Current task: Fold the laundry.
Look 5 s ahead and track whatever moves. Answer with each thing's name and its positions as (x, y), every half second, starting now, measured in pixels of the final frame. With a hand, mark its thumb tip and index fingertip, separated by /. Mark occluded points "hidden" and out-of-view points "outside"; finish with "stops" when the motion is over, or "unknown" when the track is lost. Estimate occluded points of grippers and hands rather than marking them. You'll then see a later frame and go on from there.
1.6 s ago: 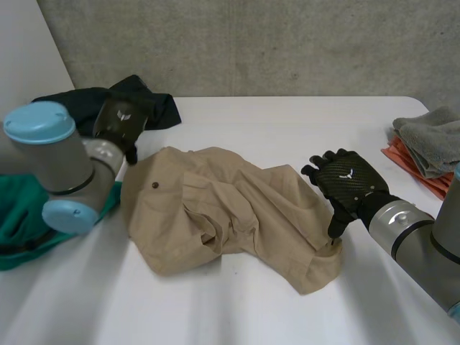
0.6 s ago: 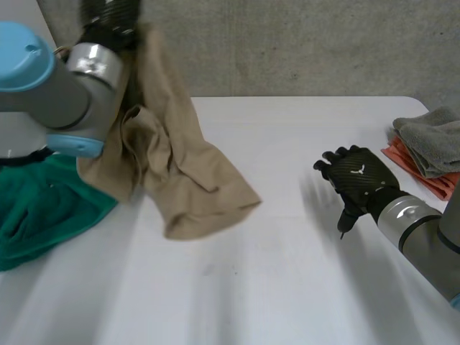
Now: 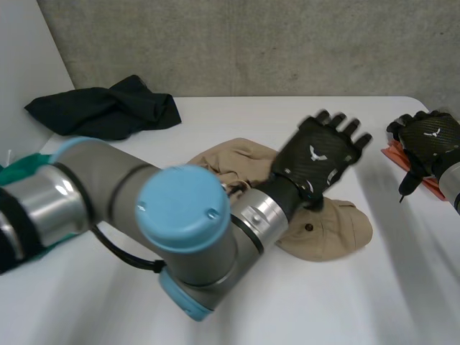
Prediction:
khaki shorts: (270, 198) (270, 197) (271, 196) (256, 179) (257, 162) (249, 68) (255, 171) (263, 190) (261, 183) (257, 187) (259, 193)
left robot hand: (316, 208)/(369, 137) (264, 208)/(295, 158) (211, 207)/(220, 178) (172, 166)/(178, 146) (174, 136)/(188, 117) (172, 49)/(180, 38) (205, 225)/(222, 193) (198, 235)/(218, 202) (194, 214)/(211, 184) (179, 248)/(192, 217) (157, 243)/(170, 208)
right robot hand: (403, 193)/(388, 129) (378, 198)/(363, 151) (353, 204)/(338, 173) (365, 150)/(349, 125) (360, 139)/(340, 113) (356, 59)/(346, 37) (339, 224)/(317, 189) (349, 258)/(323, 213) (342, 233)/(326, 214) (350, 219)/(336, 196) (377, 212)/(359, 185)

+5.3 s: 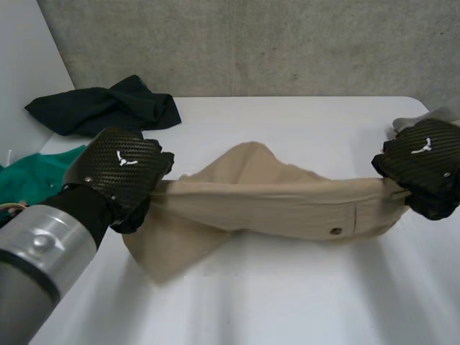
khaki shorts: (259, 201) (280, 115) (264, 78) (266, 181) (273, 192) (277, 199) (277, 200) (277, 201) (276, 208) (273, 225) (271, 242)
left robot hand: (138, 226)/(161, 183) (185, 54)/(201, 25) (181, 97)/(197, 61) (198, 234)/(218, 200) (195, 237)/(216, 204) (192, 242)/(212, 208) (189, 250)/(206, 214) (187, 258)/(200, 219) (184, 273)/(195, 236) (181, 301)/(193, 272) (178, 328)/(190, 307)
right robot hand: (413, 205)/(383, 175) (379, 78)/(367, 45) (354, 90)/(344, 58) (349, 243)/(326, 214) (345, 253)/(321, 217) (347, 257)/(324, 218) (359, 249)/(340, 217) (371, 242)/(356, 215) (381, 247)/(365, 223) (387, 271)/(366, 247) (393, 296)/(366, 272)

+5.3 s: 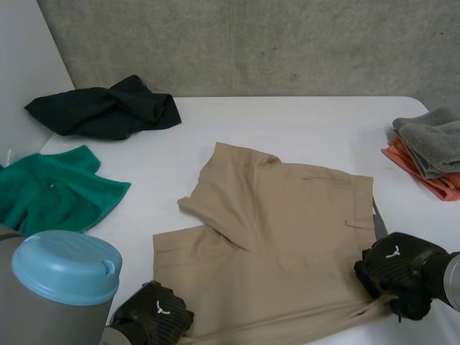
khaki shorts: (270, 252) (290, 208) (301, 193) (305, 195) (309, 197) (290, 195) (267, 196) (261, 201) stops
left robot hand: (176, 344)/(188, 328) (207, 212)/(219, 191) (216, 165)/(229, 134) (208, 176)/(224, 130) (201, 187)/(220, 126) (189, 192)/(207, 125) (183, 170)/(196, 99) (203, 183)/(216, 118) (228, 221)/(244, 167) (227, 212)/(251, 154) (244, 187)/(290, 116)
right robot hand: (397, 310)/(367, 286) (370, 212)/(353, 184) (374, 180)/(361, 152) (397, 191)/(385, 167) (421, 203)/(409, 181) (317, 203)/(302, 186) (262, 184)/(243, 139) (284, 192)/(263, 135) (296, 216)/(275, 167) (302, 218)/(279, 159) (290, 245)/(265, 181)

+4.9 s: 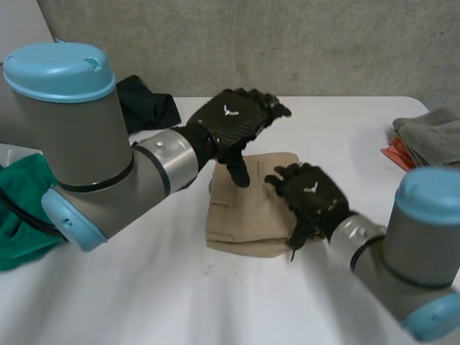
khaki shorts: (262, 206) (260, 200) (279, 168) (367, 87) (421, 117) (441, 131) stops
green towel: (49, 205) (49, 205) (49, 205) (49, 205) (49, 205) (49, 205) (49, 205) (49, 205) (49, 205) (55, 199) (83, 172)
left robot hand: (244, 185)/(290, 114) (242, 193)/(289, 124) (233, 184)/(277, 113) (213, 161)/(251, 87) (219, 170)/(257, 96) (226, 172)/(266, 97) (178, 144)/(212, 77) (103, 113)/(124, 58) (119, 143)/(136, 82) (131, 161)/(145, 98) (128, 132)/(140, 85)
right robot hand: (293, 247)/(266, 179) (281, 233)/(261, 185) (300, 183)/(284, 148) (375, 74)/(372, 43) outside outside outside (426, 106)/(439, 53) (394, 165)/(387, 106) (369, 212)/(345, 147) (371, 212)/(348, 147)

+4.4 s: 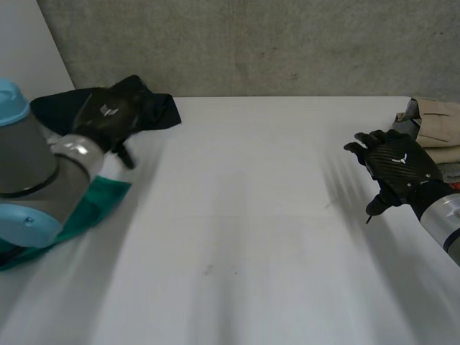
green towel: (49, 205) (77, 177) (106, 149) (213, 185) (264, 206) (260, 174) (255, 121) (249, 68) (248, 148) (277, 214) (280, 210)
left robot hand: (132, 167)/(146, 101) (128, 138)/(141, 88) (124, 109)/(135, 74) (206, 153)/(229, 89) (198, 207)/(225, 141) (157, 180)/(177, 133) (142, 103)/(156, 73) (127, 26)/(134, 12) (141, 111)/(148, 92) (144, 149)/(152, 128) (141, 135)/(149, 111)
right robot hand: (369, 212)/(345, 147) (370, 212)/(347, 147) (372, 212)/(350, 147) (377, 205)/(353, 141) (362, 216)/(330, 161) (360, 186)/(328, 140) (376, 119)/(352, 80) (392, 53)/(376, 19) (361, 156)/(341, 123) (383, 270)/(333, 211) (359, 218)/(330, 180)

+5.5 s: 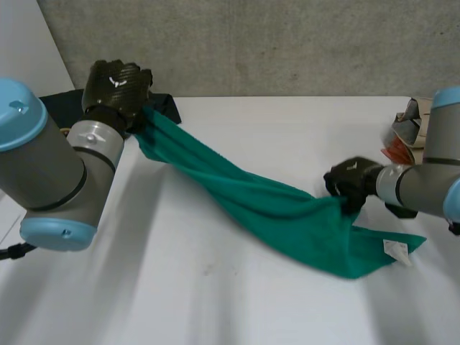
green towel: (277, 205) (257, 192) (241, 181) (242, 183) (243, 184) (247, 177) (258, 137) (291, 108) (298, 129) (295, 153) (295, 153)
left robot hand: (140, 129)/(148, 104) (142, 166)/(151, 141) (141, 197)/(151, 172) (127, 204)/(138, 178) (112, 210)/(124, 184) (101, 197)/(114, 170) (102, 105)/(114, 77) (96, 71)/(105, 36) (145, 130)/(155, 83) (193, 186)/(201, 127) (147, 162)/(141, 97)
right robot hand: (346, 211)/(331, 191) (346, 218)/(330, 195) (349, 223)/(332, 198) (361, 223)/(345, 198) (373, 222)/(358, 199) (386, 203)/(372, 180) (400, 112)/(386, 82) (404, 67)/(387, 33) (371, 51)/(353, 15) (326, 126)/(304, 66) (285, 218)/(283, 176)

